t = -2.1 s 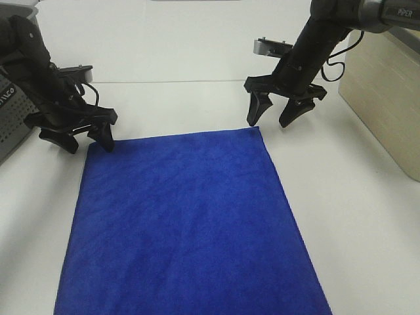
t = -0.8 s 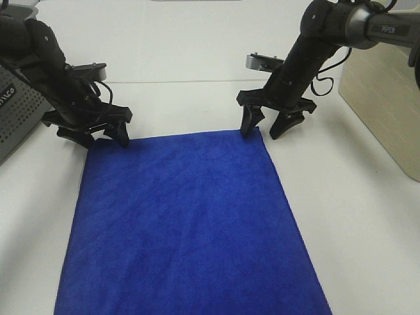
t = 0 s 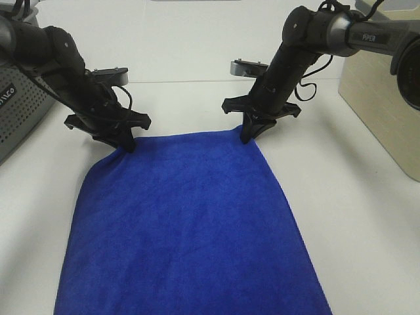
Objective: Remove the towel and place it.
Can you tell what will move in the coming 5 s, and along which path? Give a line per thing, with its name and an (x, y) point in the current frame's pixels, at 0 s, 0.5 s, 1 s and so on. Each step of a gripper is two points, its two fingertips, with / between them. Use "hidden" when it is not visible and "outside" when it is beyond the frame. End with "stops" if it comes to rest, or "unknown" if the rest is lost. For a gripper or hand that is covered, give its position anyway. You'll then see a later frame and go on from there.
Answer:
blue towel: (187, 232) (188, 228) (188, 211) (181, 198) (179, 195) (179, 197) (179, 202) (179, 207) stops
left gripper: (127, 150)/(132, 152) (127, 141)/(132, 142) (136, 86)/(141, 85) (146, 61)/(153, 59) (150, 63)/(157, 61) (152, 71)/(158, 69) (153, 84)/(160, 82) (155, 86)/(156, 77) (157, 85)/(151, 69) (117, 63)/(134, 57) (53, 28)/(95, 37)
right gripper: (243, 142)/(247, 142) (249, 131)/(253, 131) (247, 86)/(251, 85) (243, 63)/(248, 63) (241, 49)/(246, 49) (241, 52)/(246, 54) (241, 63)/(247, 66) (236, 64)/(245, 71) (231, 62)/(243, 73) (243, 36)/(266, 46) (256, 4)/(294, 9)

